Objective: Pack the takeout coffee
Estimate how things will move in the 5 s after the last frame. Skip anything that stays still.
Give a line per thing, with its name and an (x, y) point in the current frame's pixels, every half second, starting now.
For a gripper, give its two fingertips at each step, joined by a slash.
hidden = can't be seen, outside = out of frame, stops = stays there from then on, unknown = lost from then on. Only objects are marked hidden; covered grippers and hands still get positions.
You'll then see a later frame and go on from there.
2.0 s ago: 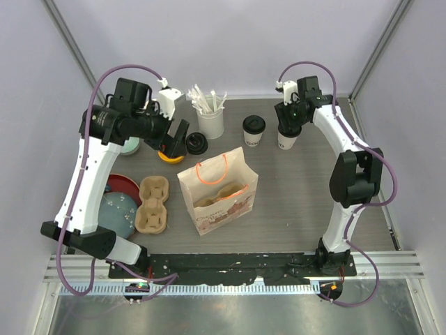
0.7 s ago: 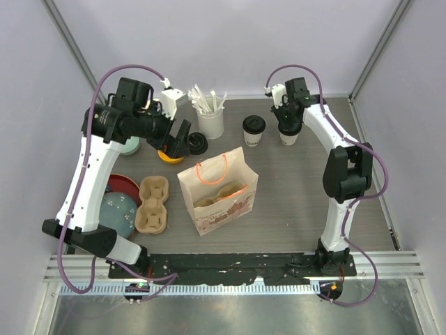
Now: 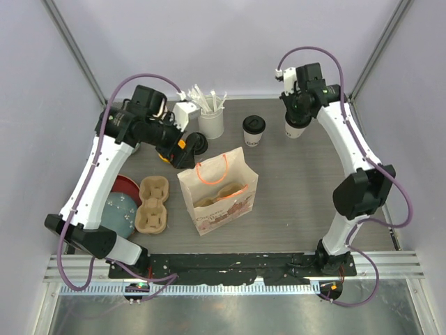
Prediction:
white coffee cup with black lid: (296, 124) (259, 119) (227, 141) (209, 172) (211, 184) (213, 194) stops
robot's left gripper: (180, 150)/(195, 165) (182, 162)/(192, 173) (189, 170)/(189, 170) (192, 171)/(192, 171) (194, 173)/(194, 173) stops
robot's right gripper: (289, 118)/(290, 118) (254, 115)/(254, 115) (233, 144)/(233, 143) (211, 171)/(211, 170) (214, 183)/(213, 183) (218, 199)/(218, 198) (218, 204)/(218, 204) (217, 205)/(217, 204) (217, 205)/(212, 195) (215, 196)/(208, 180) (218, 167)/(217, 148)

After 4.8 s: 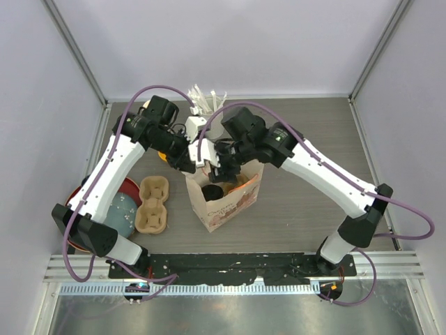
white coffee cup with black lid: (213, 198) (212, 198) (209, 198) (202, 197) (194, 196) (192, 195) (192, 195) (193, 195) (195, 195) stops
white coffee cup with black lid: hidden (254, 131) (254, 131) (254, 131) (254, 131) (254, 131) (254, 127) (262, 126) (245, 123) (228, 141) (220, 161)
paper bag with orange handles: (224, 188) (224, 187) (222, 186) (213, 185) (206, 183) stops
robot's left gripper: (196, 171)/(196, 171) (195, 171)/(195, 171) (191, 171)/(192, 171) (182, 169)/(182, 169) (175, 168)/(175, 168) (175, 168)/(175, 168) (175, 168)/(175, 168) (177, 169)/(177, 169) stops
robot's right gripper: (213, 181)/(210, 163) (235, 117)/(244, 103) (264, 105)/(276, 100) (244, 133)/(252, 124) (243, 129)/(251, 122) (245, 132)/(250, 124) (248, 129)/(249, 127) (254, 127)/(255, 126) (252, 111)/(253, 110) (229, 150)/(229, 148) (218, 167)/(218, 165)

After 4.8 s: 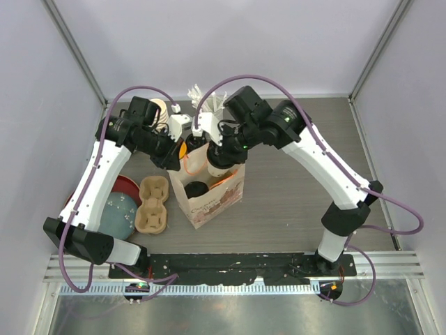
white coffee cup with black lid: (220, 159) (221, 166) (221, 172) stops
robot's left gripper: (180, 168)/(180, 168) (180, 167)/(180, 167) (181, 166)/(181, 166) (182, 165)/(182, 165) (183, 165)/(183, 165) (183, 165)/(183, 165) (183, 165)/(183, 165) (179, 160)/(185, 166) (169, 137)/(185, 153) (161, 126)/(180, 140) (163, 129)/(182, 142)
robot's right gripper: (220, 163)/(220, 161) (215, 172)/(215, 170) (221, 178)/(221, 177) (220, 182)/(220, 180) (221, 182)/(221, 170) (218, 170)/(218, 154) (213, 155)/(215, 136) (228, 103)/(240, 89) (220, 93)/(230, 85) (208, 97)/(218, 89) (207, 97)/(211, 93)

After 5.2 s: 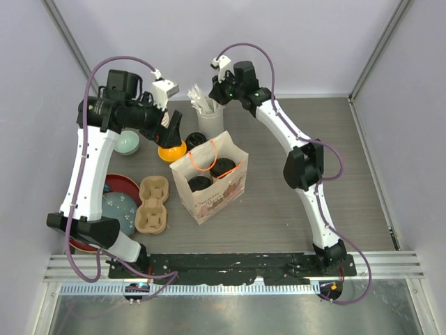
white wrapped straw: (214, 109) (216, 102) (220, 84) (229, 66) (228, 117) (219, 138) (213, 155) (214, 162) stops
robot's left gripper: (163, 129)/(182, 143) (163, 131)/(182, 144) (163, 132)/(181, 146) (161, 133)/(180, 146) (161, 133)/(180, 146) (161, 132)/(180, 146) (161, 133)/(180, 147) (168, 115)/(184, 124) (194, 83)/(204, 85) (198, 85)/(206, 86) (200, 89)/(206, 90)
robot's right gripper: (209, 96)/(209, 96) (210, 85)/(211, 84) (214, 64)/(214, 63) (238, 39)/(239, 38) (236, 102)/(236, 102) (222, 116)/(223, 115) (211, 137)/(214, 134) (211, 117)/(221, 102) (229, 109)/(244, 97) (231, 115)/(246, 105) (233, 119)/(247, 109)

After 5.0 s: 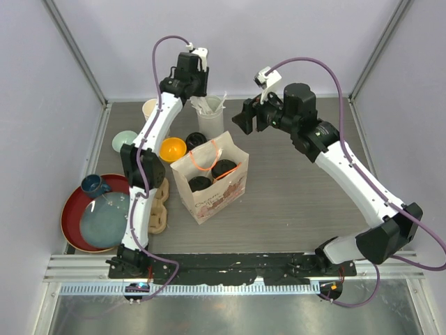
white wrapped straw: (204, 106) (204, 106) (204, 99) (210, 117) (216, 134) (220, 145) (221, 147) (223, 157) stops
robot's left gripper: (200, 89)/(206, 89) (204, 90)/(204, 90) (205, 77)/(205, 77) (194, 55)/(194, 55) (199, 95)/(199, 95) (226, 124)/(226, 124) (231, 130)/(231, 130) (229, 132)/(236, 143) (191, 100)/(211, 116) (129, 137)/(153, 139) (126, 167)/(149, 166)
robot's right gripper: (233, 119)/(247, 109) (234, 119)/(249, 109) (235, 120)/(249, 109) (240, 120)/(255, 109) (251, 121)/(267, 112) (257, 124)/(274, 116) (257, 126)/(274, 117) (255, 130)/(273, 120) (265, 127)/(286, 119) (301, 143)/(323, 143) (309, 152)/(331, 155)

